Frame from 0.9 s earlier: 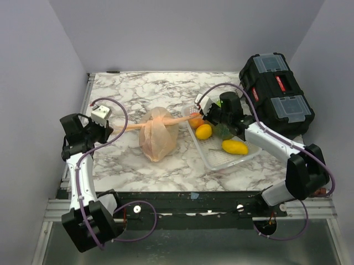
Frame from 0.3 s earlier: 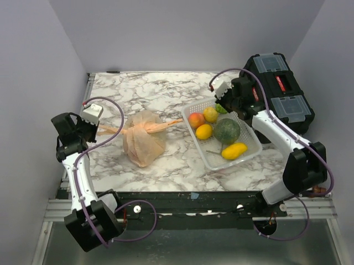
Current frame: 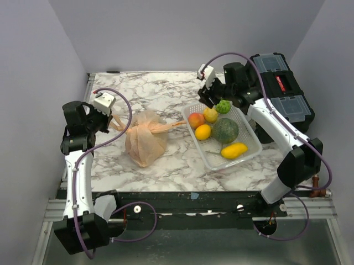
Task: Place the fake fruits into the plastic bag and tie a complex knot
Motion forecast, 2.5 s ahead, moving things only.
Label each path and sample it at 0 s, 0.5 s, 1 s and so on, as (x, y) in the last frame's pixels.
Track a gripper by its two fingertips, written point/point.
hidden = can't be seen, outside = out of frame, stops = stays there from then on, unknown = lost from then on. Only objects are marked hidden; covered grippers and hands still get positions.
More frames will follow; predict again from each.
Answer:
knotted orange plastic bag: (146, 137) (147, 138) (149, 134) (158, 113) stops
robot's left gripper: (111, 115)/(112, 115) (115, 118)/(115, 118) (113, 109)/(114, 109) (115, 103)/(116, 103) (103, 96)/(122, 101) (108, 106)/(128, 113)
robot's right gripper: (199, 101)/(206, 90) (176, 134)/(177, 119) (175, 112)/(175, 112) (179, 98)/(180, 95) (179, 98)/(189, 81) (221, 99)/(238, 87)

